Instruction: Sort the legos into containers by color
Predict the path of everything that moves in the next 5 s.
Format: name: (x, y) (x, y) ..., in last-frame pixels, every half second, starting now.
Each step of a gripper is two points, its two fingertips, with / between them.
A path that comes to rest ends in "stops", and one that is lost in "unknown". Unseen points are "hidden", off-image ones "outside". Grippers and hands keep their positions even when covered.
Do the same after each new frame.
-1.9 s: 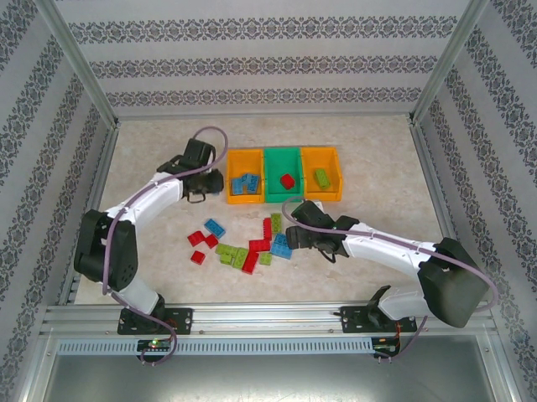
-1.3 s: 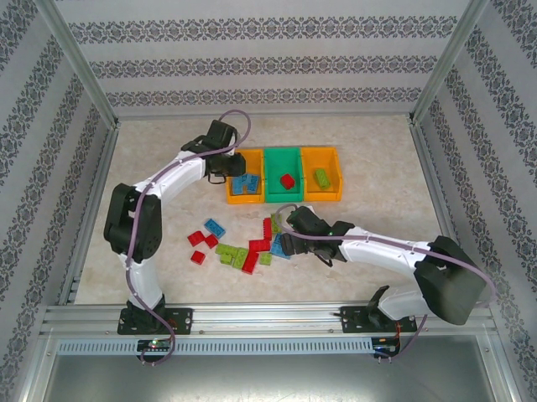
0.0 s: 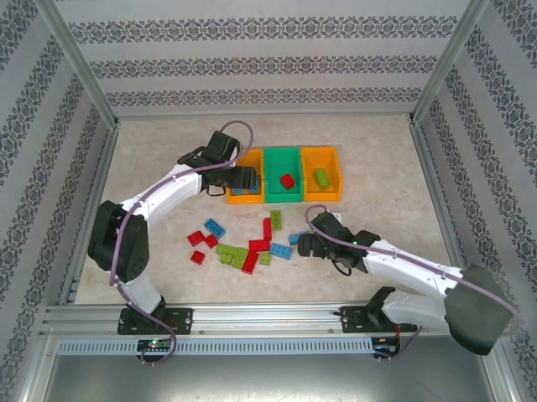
long blue brick: (300, 238) (291, 238) (288, 238) hidden hidden hidden (249, 186) stops
robot's left gripper: (228, 178)/(251, 180) (217, 188)/(245, 190) (211, 191)/(239, 194) (202, 195)/(232, 198) (194, 206)/(224, 209) (200, 216)/(228, 223) (205, 220)/(231, 227) (205, 223)/(229, 227) (207, 229)/(230, 230) (211, 223)/(235, 224) (208, 221)/(232, 222)
robot's right gripper: (305, 244)/(333, 245) (286, 242)/(315, 238) (289, 240)/(310, 236) (290, 232)/(308, 230) (250, 187)/(268, 185) (242, 171)/(260, 170) (236, 171)/(259, 169) (241, 169)/(265, 168) (256, 167)/(281, 168) (273, 174)/(298, 175) (281, 178)/(306, 180)

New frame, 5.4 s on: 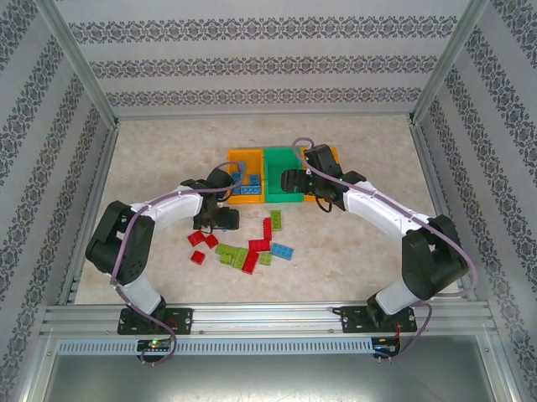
long blue brick: (223, 222) (226, 222) (225, 220) (221, 208) (230, 186) (248, 164) (249, 168) stops
robot's left gripper: (208, 226)/(232, 226) (212, 225)/(235, 222) (218, 220)/(230, 220) (215, 221)/(224, 221) (231, 169)/(239, 170) (245, 164)/(254, 165) (238, 169)/(255, 170) (225, 174)/(250, 175) (211, 187)/(237, 186) (195, 201)/(223, 200) (185, 217)/(215, 216)
robot's right gripper: (287, 180)/(313, 183) (294, 184)/(320, 187) (299, 183)/(325, 186) (308, 193)/(334, 196) (291, 234)/(315, 228) (283, 253)/(308, 243) (278, 261)/(301, 246) (277, 260)/(291, 247) (280, 259)/(287, 253) (270, 220)/(277, 216) (248, 166)/(255, 166)

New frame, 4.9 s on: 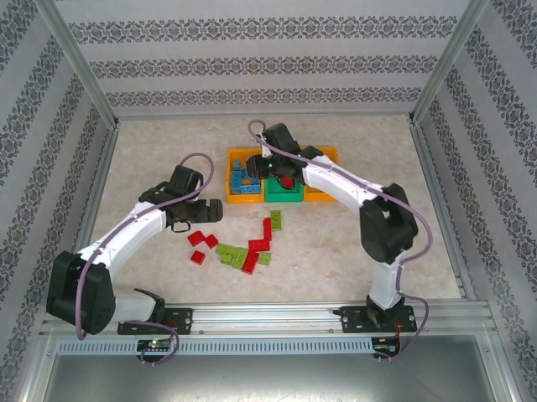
small red brick: (211, 241) (211, 241) (211, 241) (211, 241) hidden hidden (219, 234) hidden hidden (279, 185) (279, 185)
small red brick: (198, 257) (198, 257) (198, 257) (198, 258) (199, 261) (203, 264) (207, 266) stops
robot's left gripper: (187, 213)/(216, 212) (185, 224)/(214, 223) (195, 231)/(222, 229) (199, 243)/(221, 237) (204, 248)/(224, 241) (209, 243)/(224, 239) (216, 236)/(224, 234) (253, 195)/(261, 195) (278, 166)/(287, 167) (262, 169)/(289, 173) (202, 177)/(231, 172)
robot's right gripper: (250, 169)/(258, 169) (242, 166)/(255, 167) (241, 167)/(258, 168) (248, 166)/(268, 167) (270, 172)/(290, 174) (282, 178)/(302, 181) (298, 190)/(319, 193) (309, 208)/(330, 211) (310, 222)/(330, 226) (283, 228)/(303, 226) (260, 235)/(279, 232)

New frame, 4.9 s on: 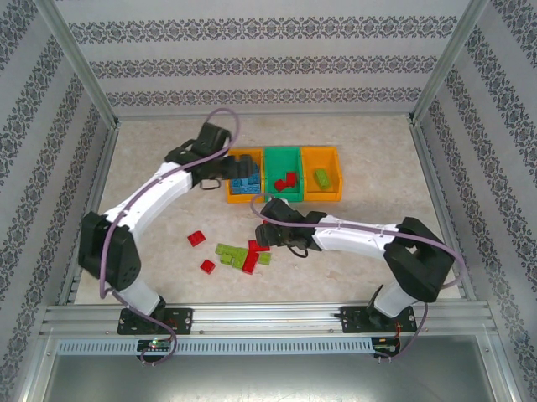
long red brick: (267, 229) hidden hidden hidden hidden hidden hidden (279, 168) stops
robot's left gripper: (219, 169)/(248, 168) (185, 193)/(214, 187) (179, 203)/(209, 198) (176, 208)/(205, 203) (173, 224)/(203, 219) (177, 237)/(205, 229) (183, 240)/(209, 233) (188, 239)/(210, 232) (191, 242)/(212, 234) (182, 215)/(209, 218) (186, 221)/(206, 237)
robot's right gripper: (263, 235)/(282, 232) (257, 235)/(274, 232) (260, 235)/(270, 233) (261, 228)/(268, 227) (284, 187)/(291, 187) (281, 170)/(289, 170) (275, 171)/(293, 171) (282, 174)/(302, 174) (287, 176)/(307, 177) (291, 179)/(312, 180) (304, 175)/(325, 177)

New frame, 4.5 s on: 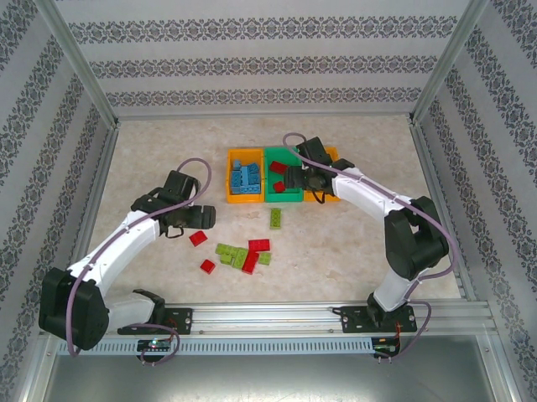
small red brick: (198, 238) (199, 239) (200, 239) (199, 239) hidden hidden (250, 200) (279, 169) hidden (272, 177) (272, 177)
robot's left gripper: (182, 215)/(209, 218) (186, 221)/(206, 236) (191, 234)/(205, 252) (191, 236)/(203, 252) (192, 236)/(200, 247) (198, 234)/(203, 239) (247, 192)/(253, 197) (280, 170)/(286, 171) (273, 168)/(298, 169) (252, 156)/(280, 155) (203, 187)/(231, 179)
robot's right gripper: (291, 179)/(312, 180) (304, 175)/(325, 177) (314, 182)/(335, 185) (315, 182)/(335, 186) (317, 181)/(337, 186) (319, 186)/(340, 190) (324, 192)/(344, 196) (322, 205)/(342, 210) (301, 216)/(323, 219) (269, 217)/(290, 220) (267, 221)/(284, 222)

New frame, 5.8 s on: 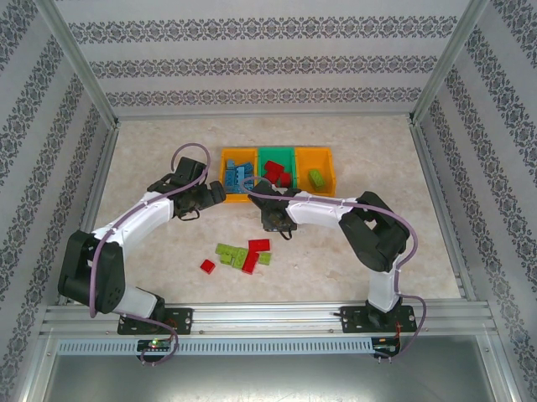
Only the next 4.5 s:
robot's left gripper: (191, 206)/(218, 195) (189, 211)/(216, 201) (199, 213)/(227, 208) (223, 223)/(250, 226) (229, 218)/(257, 224) (206, 211)/(235, 210) (202, 216)/(230, 214) stops
robot's right gripper: (273, 224)/(282, 224) (278, 217)/(287, 217) (313, 178)/(322, 180) (312, 166)/(323, 168) (303, 181)/(325, 182) (268, 252)/(285, 238) (258, 268)/(272, 251) (264, 261)/(273, 251) (280, 245)/(288, 239) (309, 174)/(318, 174)

